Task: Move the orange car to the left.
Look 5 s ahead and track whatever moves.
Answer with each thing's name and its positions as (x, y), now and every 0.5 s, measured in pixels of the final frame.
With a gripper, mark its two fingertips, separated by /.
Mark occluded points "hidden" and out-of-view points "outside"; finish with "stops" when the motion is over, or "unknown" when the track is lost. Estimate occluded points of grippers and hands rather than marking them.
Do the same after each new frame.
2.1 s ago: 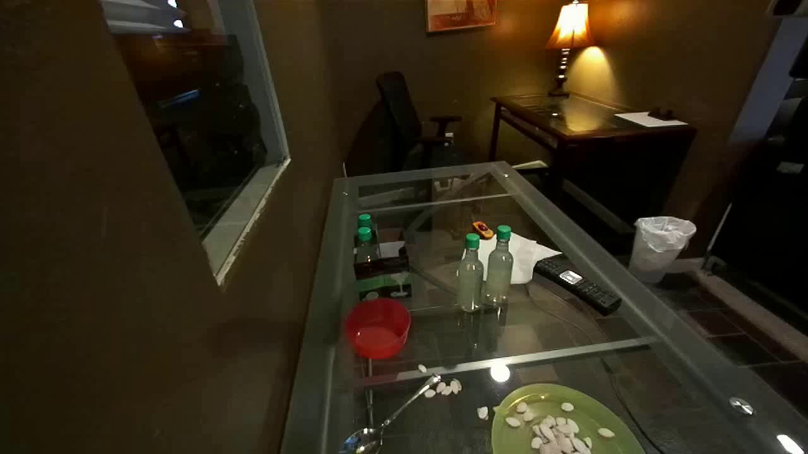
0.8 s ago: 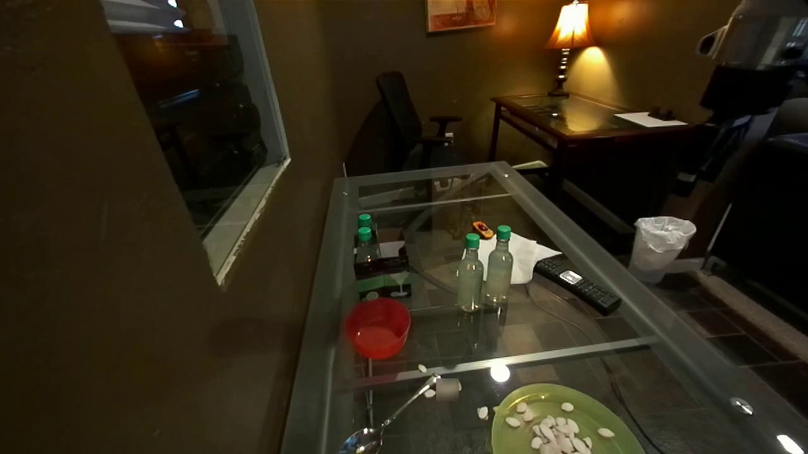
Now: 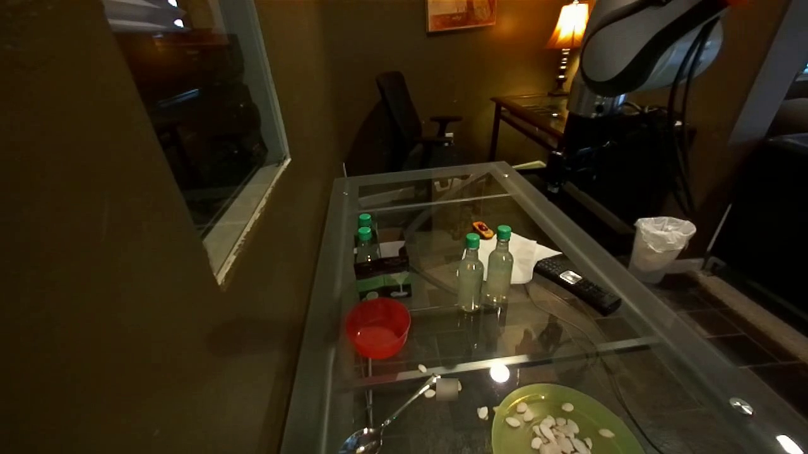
gripper: (583, 191)/(555, 202) (551, 196)/(524, 206) (529, 205)/(502, 215) (516, 207)/(487, 215) (511, 211)/(483, 218) (511, 210)/(483, 218) (510, 212)/(483, 221) (501, 214)/(475, 222) (497, 218)/(471, 226) (491, 228)/(478, 232) (487, 226)/(478, 229)

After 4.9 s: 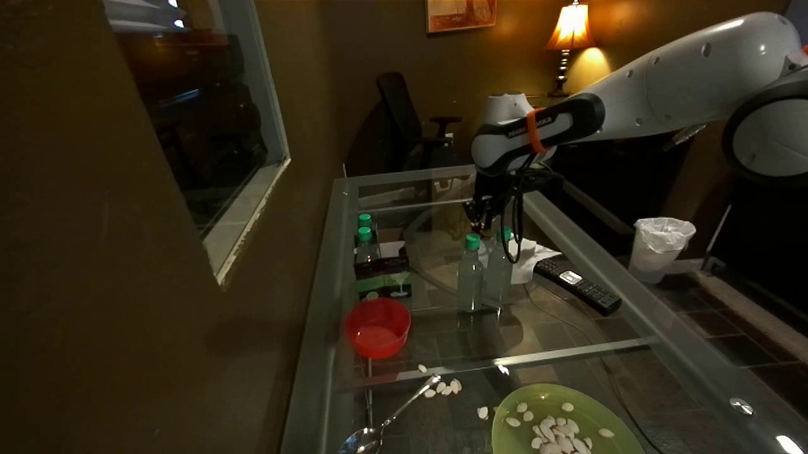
orange toy car: (482, 230) (479, 221) (483, 217) (492, 209) (491, 205) (489, 212) (489, 221) (488, 233) (481, 259) (477, 265) (462, 284)
gripper: (488, 228)/(479, 231) (484, 220)/(475, 222) (491, 217)/(481, 220) (502, 209)/(493, 213) (496, 202)/(489, 208) (494, 208)/(488, 217) (493, 216)/(489, 225) (490, 226)/(490, 236) (478, 255)/(482, 267) (478, 256)/(482, 268) (468, 268)/(473, 280)

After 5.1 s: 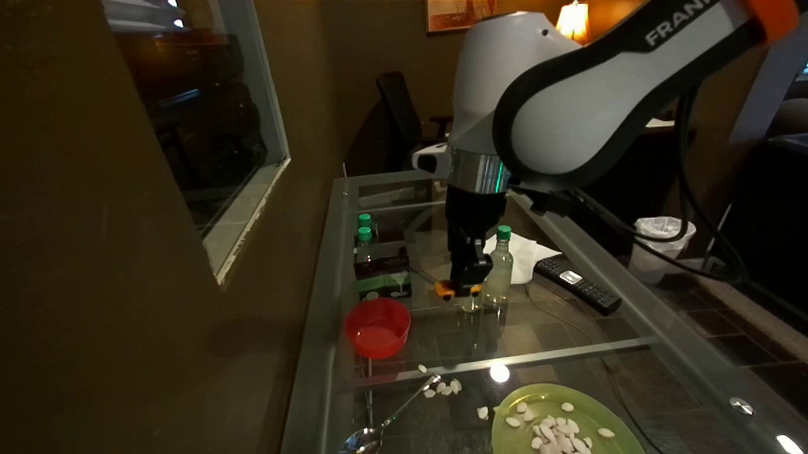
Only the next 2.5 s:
orange toy car: (458, 289) (425, 318) (391, 347) (366, 372) (360, 387) (357, 390)
gripper: (458, 281)/(463, 293) (418, 318)/(423, 331) (384, 345)/(387, 358) (365, 364)/(366, 379) (363, 379)/(364, 394) (359, 371)/(362, 403)

